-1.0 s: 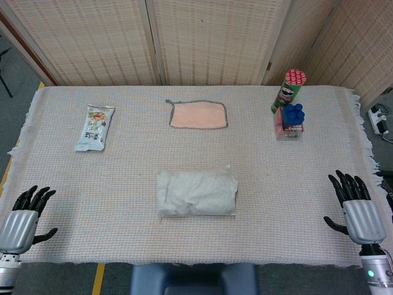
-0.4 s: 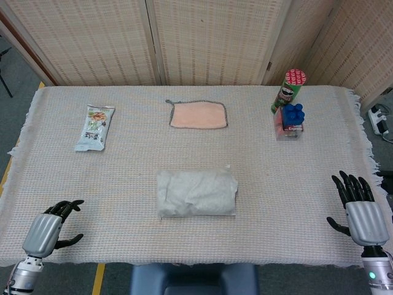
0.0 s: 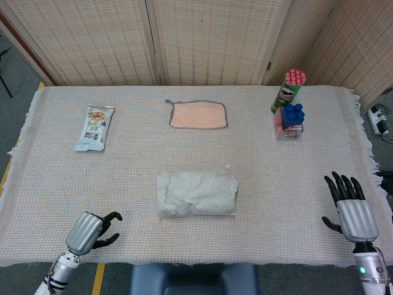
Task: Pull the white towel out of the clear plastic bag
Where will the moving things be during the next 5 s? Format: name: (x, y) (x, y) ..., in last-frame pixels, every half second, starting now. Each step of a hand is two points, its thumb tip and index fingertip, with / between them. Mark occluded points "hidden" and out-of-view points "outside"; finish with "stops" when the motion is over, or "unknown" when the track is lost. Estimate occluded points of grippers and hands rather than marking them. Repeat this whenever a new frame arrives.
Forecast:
left robot hand: (119, 234)/(122, 219) (149, 228)/(154, 216) (158, 221)/(163, 206) (161, 217)/(163, 207) (164, 214)/(164, 210) (164, 215)/(163, 213) (162, 216)/(162, 213) (161, 213)/(160, 210) (159, 209)/(158, 206) (157, 205)/(155, 203) (153, 202)/(151, 200)
right robot hand: (322, 218)/(325, 176) (324, 218)/(326, 176) (325, 217)/(328, 175) (326, 217)/(329, 175) (325, 216)/(328, 175) (310, 209)/(310, 174) (277, 198)/(273, 177) (250, 191)/(247, 178) (239, 189)/(236, 178) (233, 194)/(232, 180) (236, 191)/(235, 183)

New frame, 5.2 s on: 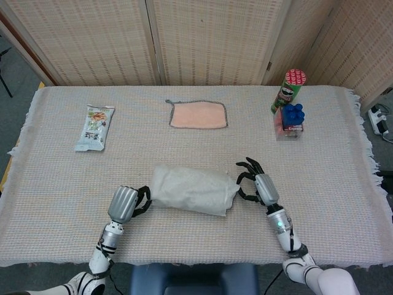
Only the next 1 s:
clear plastic bag: (190, 189) (168, 186) (147, 182)
white towel: (194, 191) (221, 191) (250, 189)
left robot hand: (150, 201)/(149, 199) (127, 192)/(125, 190) (106, 191)/(104, 189)
right robot hand: (239, 187)/(238, 184) (272, 179)/(270, 175) (303, 175)/(301, 170)

